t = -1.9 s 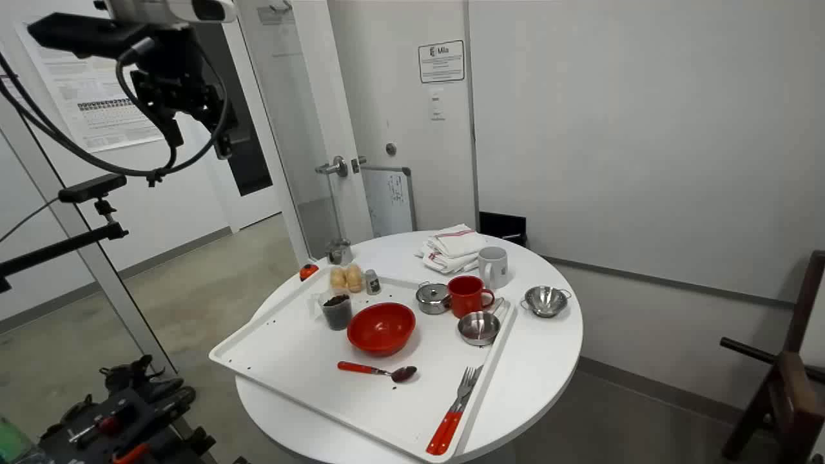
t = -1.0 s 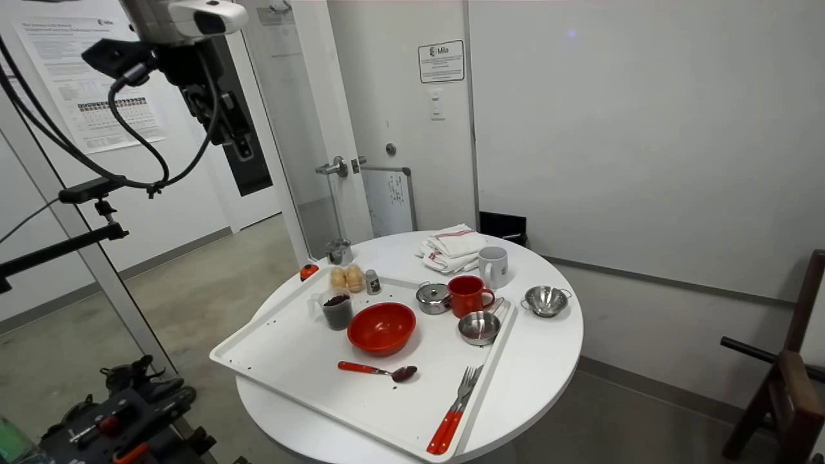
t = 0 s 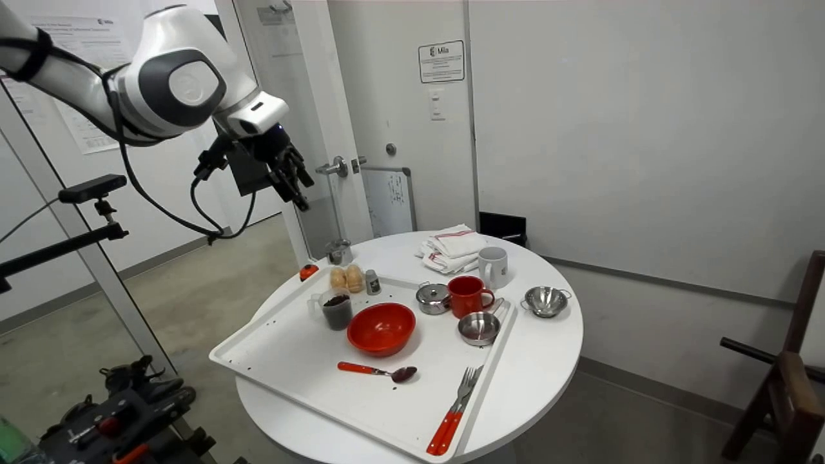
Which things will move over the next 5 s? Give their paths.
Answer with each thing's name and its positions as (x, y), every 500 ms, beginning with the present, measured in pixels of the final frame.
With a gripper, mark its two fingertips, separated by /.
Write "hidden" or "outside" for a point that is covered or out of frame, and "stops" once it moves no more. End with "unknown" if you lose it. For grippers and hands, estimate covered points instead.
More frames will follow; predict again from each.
gripper: (309, 207)/(311, 184) (293, 238)/(307, 219) (296, 245)/(309, 227) (290, 275)/(302, 260) (300, 284)/(312, 269) (303, 290)/(315, 275) (304, 295)/(315, 280) (310, 300)/(319, 285) (313, 301)/(321, 286) (310, 304)/(321, 290) (307, 309)/(319, 294)

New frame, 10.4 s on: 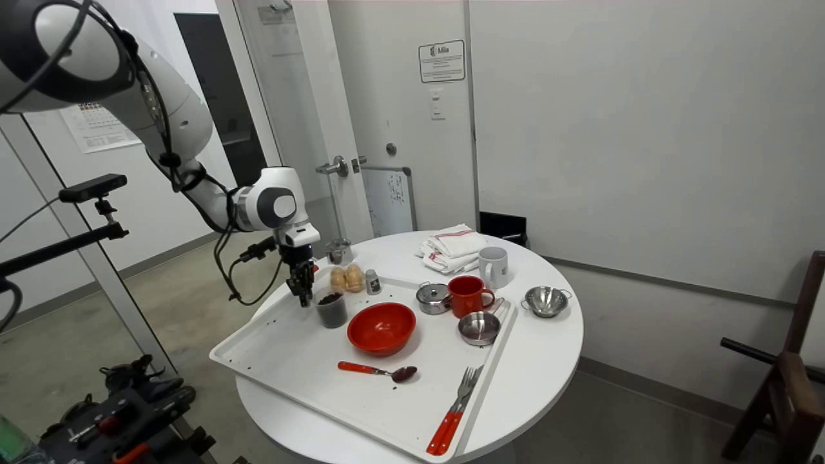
clear measuring cup with dark beans: (330, 307) (335, 298) (342, 285) (338, 288) (348, 291) (342, 296) (336, 291) (328, 284) (319, 278) (311, 272) (314, 266)
gripper: (307, 306)/(310, 301) (310, 302)/(313, 297) (321, 284)/(324, 279) (314, 284)/(317, 280) (327, 284)/(329, 281) (321, 287)/(324, 284) (314, 280)/(320, 277) (318, 264)/(324, 260) (303, 263)/(308, 259) (292, 256)/(297, 253) (293, 257)/(298, 254)

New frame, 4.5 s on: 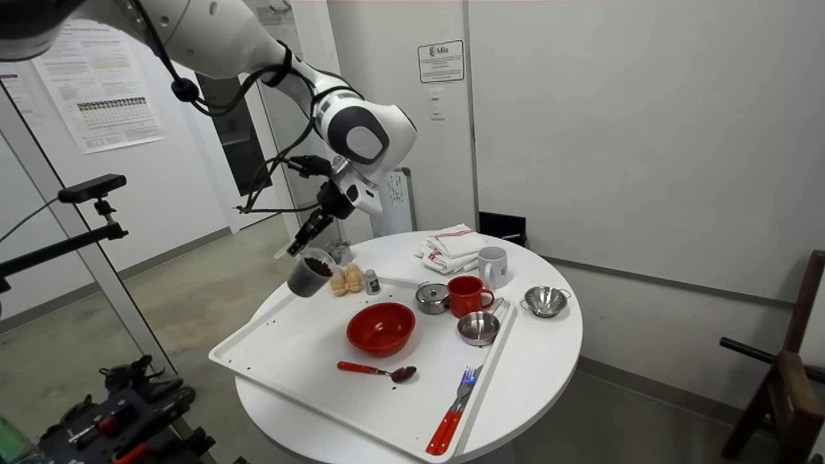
clear measuring cup with dark beans: (311, 272) (314, 267) (318, 261) (321, 256) (324, 252) (325, 250) (326, 251) (327, 258) (347, 275) (367, 281) (375, 276)
gripper: (292, 257)/(297, 253) (293, 257)/(298, 253) (293, 253)/(298, 250) (306, 236)/(312, 234) (310, 229)/(316, 227) (311, 225)/(317, 223) (317, 230)/(323, 229) (312, 241)/(318, 240) (328, 262)/(334, 259) (347, 272)/(353, 268) (356, 269)/(362, 264)

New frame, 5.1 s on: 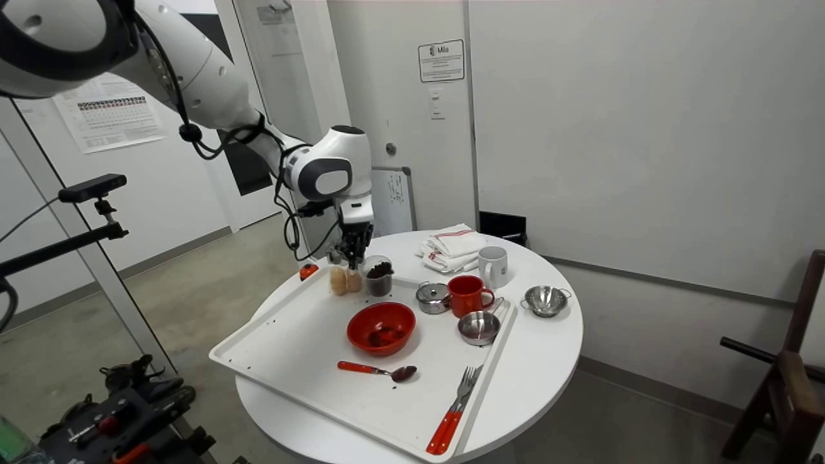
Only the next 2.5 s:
clear measuring cup with dark beans: (376, 276) (352, 281) (331, 291) (313, 306) (303, 319) (314, 327)
gripper: (355, 270)/(360, 265) (326, 276)/(332, 271) (309, 286)/(314, 282) (283, 306)/(288, 302) (278, 314)/(283, 310) (290, 321)/(295, 316)

